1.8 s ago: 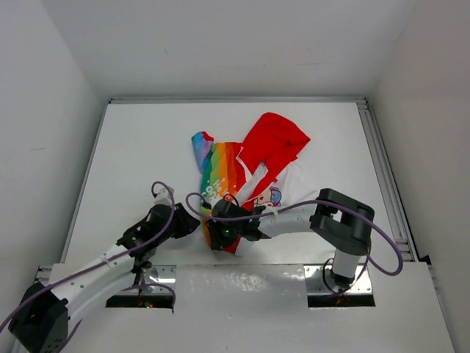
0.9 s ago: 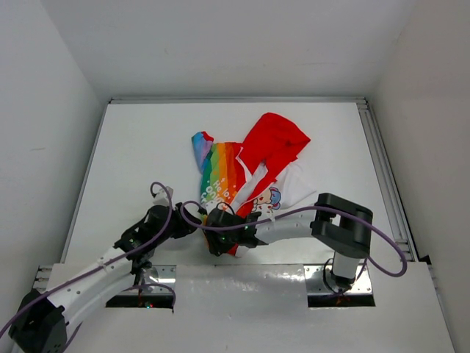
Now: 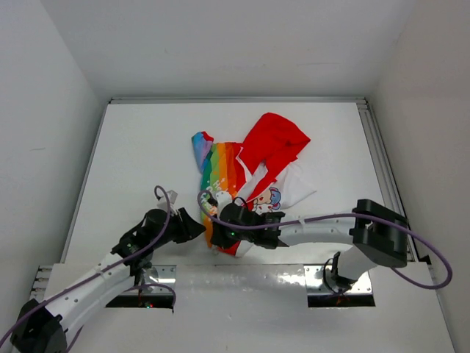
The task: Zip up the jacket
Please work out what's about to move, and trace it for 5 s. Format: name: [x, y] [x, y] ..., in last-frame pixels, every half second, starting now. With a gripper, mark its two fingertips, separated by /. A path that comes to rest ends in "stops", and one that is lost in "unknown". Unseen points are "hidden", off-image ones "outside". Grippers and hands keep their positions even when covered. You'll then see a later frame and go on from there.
robot's right gripper: [212, 239]/[212, 239] [215, 249]/[221, 244] [210, 250]/[215, 245] [214, 248]/[218, 244] [213, 246]/[218, 241] [216, 247]/[219, 245] [220, 244]/[221, 244] [217, 235]/[218, 234] [217, 246]/[220, 244] [219, 245]/[219, 245] [221, 234]/[221, 234]

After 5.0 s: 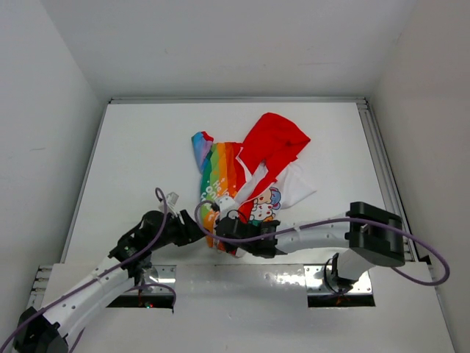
robot's left gripper: [202, 233]/[207, 231] [203, 237]/[207, 236] [200, 236]/[205, 235] [197, 233]/[202, 231] [200, 233]/[205, 231] [207, 240]/[207, 240] [209, 252]/[209, 252] [211, 251]/[211, 251] [206, 245]/[212, 244] [194, 224]/[200, 222] [188, 223]/[194, 221]
robot's right gripper: [221, 236]/[221, 236] [219, 244]/[223, 242] [215, 248]/[221, 244] [217, 243]/[218, 242] [218, 234]/[218, 234] [226, 247]/[231, 244] [223, 250]/[224, 249] [216, 249]/[221, 247] [225, 243]/[229, 241] [211, 232]/[218, 228] [208, 230]/[208, 230]

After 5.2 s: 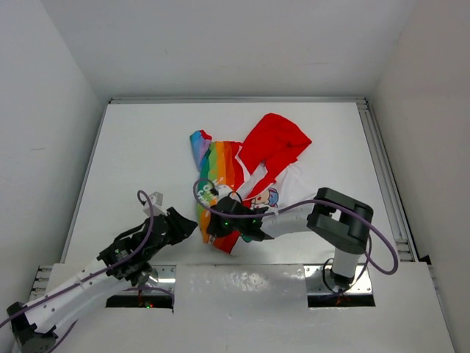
robot's left gripper: [189, 225]/[194, 223] [196, 225]/[204, 222] [207, 215]/[207, 215] [208, 219]/[211, 216] [213, 215]/[214, 214] [212, 218]/[215, 216] [212, 216]/[213, 215] [211, 217]/[211, 217] [210, 214]/[210, 214] [222, 198]/[222, 198] [205, 213]/[205, 213]
robot's right gripper: [209, 228]/[209, 228] [209, 207]/[209, 207] [213, 211]/[213, 211] [213, 208]/[213, 208] [213, 209]/[213, 209] [213, 209]/[213, 209] [214, 209]/[214, 209] [214, 209]/[216, 209] [221, 214]/[227, 210] [237, 211]/[249, 205] [238, 217]/[240, 216]

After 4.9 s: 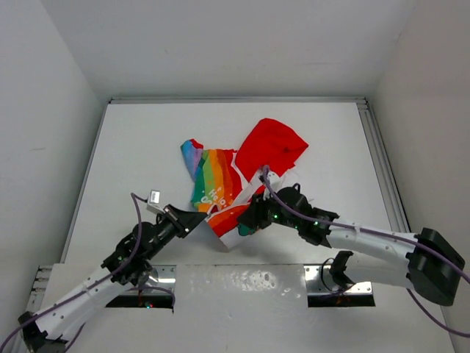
robot's left gripper: [205, 213]/[205, 213] [210, 214]/[210, 214] [211, 215]/[211, 214] [211, 219]/[211, 219] [212, 218]/[212, 218] [212, 219]/[212, 219] [212, 218]/[212, 218] [215, 214]/[215, 214] [213, 214]/[213, 214] [212, 216]/[212, 216] [212, 217]/[212, 217]
robot's right gripper: [237, 217]/[242, 215] [220, 216]/[222, 214] [216, 218]/[220, 218] [223, 219]/[231, 218] [219, 225]/[221, 224] [212, 222]/[216, 225] [210, 220]/[214, 228] [201, 217]/[204, 227] [199, 217]/[202, 228] [202, 219]/[205, 229] [206, 219]/[209, 228]

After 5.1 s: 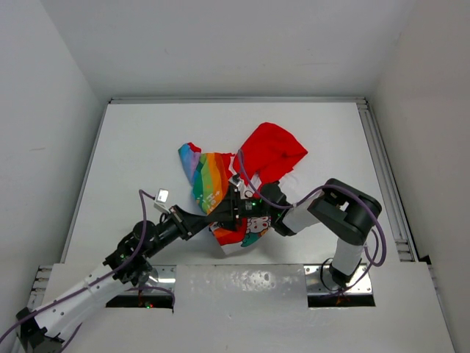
robot's right gripper: [206, 219]/[209, 227] [209, 218]/[211, 226] [212, 219]/[214, 225] [214, 218]/[215, 220] [217, 221]/[218, 221] [218, 222]/[220, 222] [220, 223]/[222, 224] [221, 224]/[222, 224] [224, 222]/[224, 222] [227, 216]/[227, 216] [228, 219]/[228, 219]

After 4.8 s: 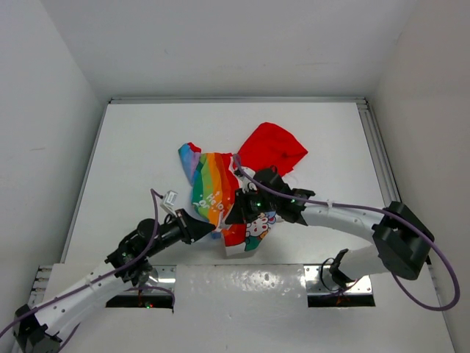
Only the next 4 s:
red, white and rainbow hooded jacket: [245, 185] [244, 185] [242, 185] [220, 200] [207, 209] [205, 210] [216, 197] [226, 185] [228, 184]
robot's left gripper: [214, 226]/[214, 226] [212, 221]/[212, 221] [199, 211]/[199, 211] [167, 188]/[167, 188] [172, 193]/[177, 192] [167, 185]/[178, 181] [171, 181]/[183, 178] [173, 177]/[190, 174] [170, 170]/[190, 167]
robot's right gripper: [228, 219]/[228, 219] [226, 210]/[226, 210] [238, 175]/[238, 175] [305, 108]/[305, 108] [270, 153]/[271, 153] [230, 203]/[251, 195] [248, 171]/[248, 171] [258, 130]/[269, 130] [274, 146]/[299, 146]

